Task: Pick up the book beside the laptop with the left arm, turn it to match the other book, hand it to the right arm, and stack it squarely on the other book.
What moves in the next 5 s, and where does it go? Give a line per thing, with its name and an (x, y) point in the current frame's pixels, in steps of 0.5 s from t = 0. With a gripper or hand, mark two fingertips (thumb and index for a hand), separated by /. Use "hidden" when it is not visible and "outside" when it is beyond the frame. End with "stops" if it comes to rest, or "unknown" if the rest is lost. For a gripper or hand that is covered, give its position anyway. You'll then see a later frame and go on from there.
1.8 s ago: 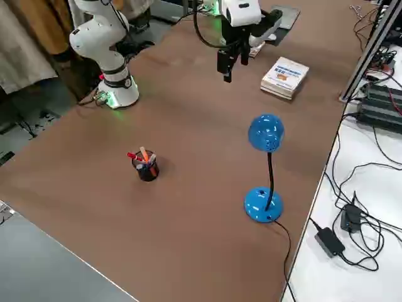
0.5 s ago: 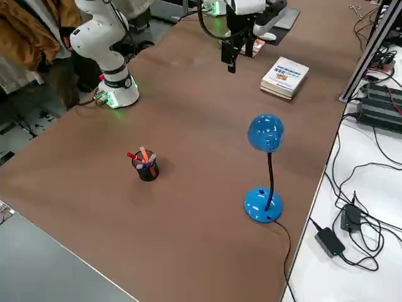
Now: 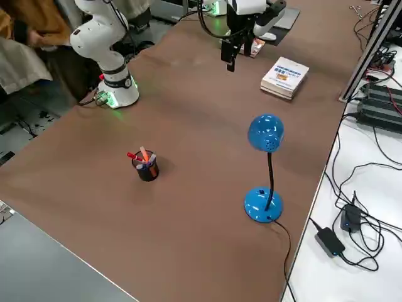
book with colorful green and red cover: (242, 43) (242, 43) (242, 43) (242, 43) (242, 43) (242, 43) (243, 43) (244, 42) (251, 41) (260, 38) (272, 36)
robot's left gripper: outside (256, 4)/(258, 7) (249, 13)/(250, 16) (243, 25)/(244, 27) (239, 30)/(239, 33) (239, 32)/(239, 34) (240, 33)/(240, 35) (241, 35)/(241, 36) (246, 32)/(246, 33) (257, 21)/(257, 23) (275, 7)/(276, 9)
robot's right gripper: (232, 70)/(247, 55) (234, 70)/(247, 56) (240, 69)/(251, 56) (245, 71)/(255, 57) (250, 73)/(259, 59) stops

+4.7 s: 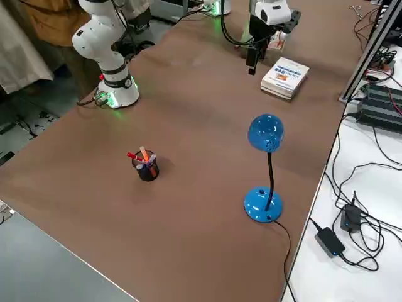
book with colorful green and red cover: (264, 37) (278, 36) (293, 34) (303, 34) (297, 39) (293, 44) (292, 51) (292, 56) (293, 60) stops
human hand: outside outside outside (68, 1)/(72, 5) (58, 3)/(65, 12) (50, 6)/(59, 18) (48, 11)/(57, 20) (38, 32)/(45, 38) (17, 76)/(19, 84) (24, 70)/(26, 76) (30, 73)/(33, 78)
robot's left gripper: (261, 17)/(262, 18) (284, 5)/(285, 7) (296, 9)/(296, 11) (301, 15)/(302, 17) (295, 24)/(297, 26) (295, 31)/(297, 33) (297, 40)/(299, 42) (297, 43)/(299, 45) (301, 45)/(303, 47) (300, 48)/(303, 50) (300, 49)/(303, 50)

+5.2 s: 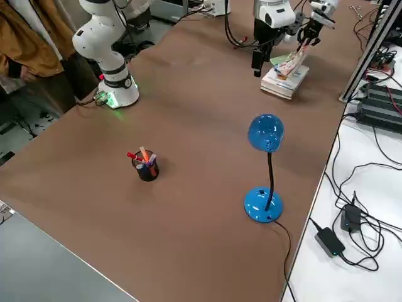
human hand: (33, 74)/(35, 79) (33, 80)/(35, 86) (33, 86)/(36, 92) (36, 86)/(38, 92) (38, 86)/(39, 92) (41, 84)/(43, 91) (50, 74)/(51, 81) (58, 64)/(59, 71) (64, 57)/(65, 64) (66, 54)/(67, 61) (68, 52)/(69, 59)
robot's left gripper: (300, 49)/(302, 50) (298, 50)/(301, 52) (297, 49)/(303, 52) (295, 45)/(309, 52) (307, 23)/(321, 29) outside outside outside outside outside outside
robot's right gripper: (258, 76)/(266, 62) (257, 76)/(266, 63) (257, 77)/(266, 63) (257, 77)/(266, 63) (269, 65)/(278, 55) (286, 57)/(287, 56) (298, 62)/(298, 62) (300, 73)/(301, 72) (299, 74)/(300, 74) (299, 77)/(299, 77) (298, 78)/(299, 78)

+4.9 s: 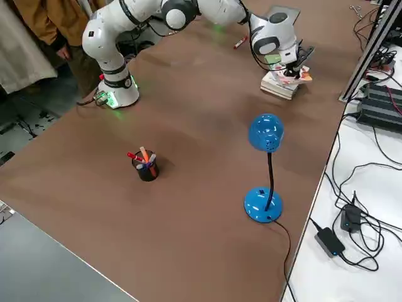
robot's right gripper: (299, 78)/(299, 77) (296, 80)/(296, 79) (290, 81)/(290, 81) (285, 81)/(285, 81) (283, 82)/(283, 82) (285, 79)/(285, 79) (292, 56)/(292, 56) (297, 56)/(297, 56) (295, 62)/(296, 62) (297, 62)/(297, 62) (299, 64)/(300, 63)

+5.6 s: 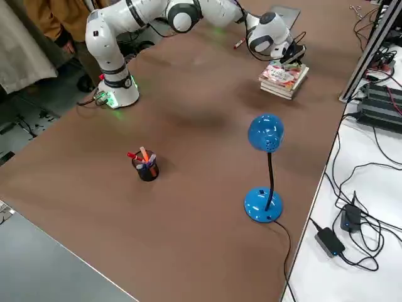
robot's right gripper: (301, 64)/(301, 63) (300, 65)/(301, 65) (302, 66)/(302, 66) (303, 64)/(304, 64) (304, 63)/(304, 62) (294, 76)/(294, 76) (284, 82)/(284, 81) stops

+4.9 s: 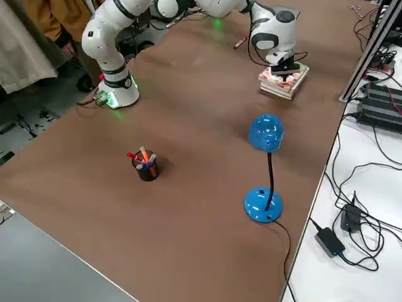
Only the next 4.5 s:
robot's right gripper: (285, 80)/(285, 80) (285, 78)/(286, 78) (285, 77)/(286, 77) (285, 77)/(286, 77) (285, 77)/(286, 77) (287, 78)/(287, 77) (288, 78)/(289, 78) (289, 79)/(290, 79) (295, 73)/(296, 73) (300, 56)/(301, 56)

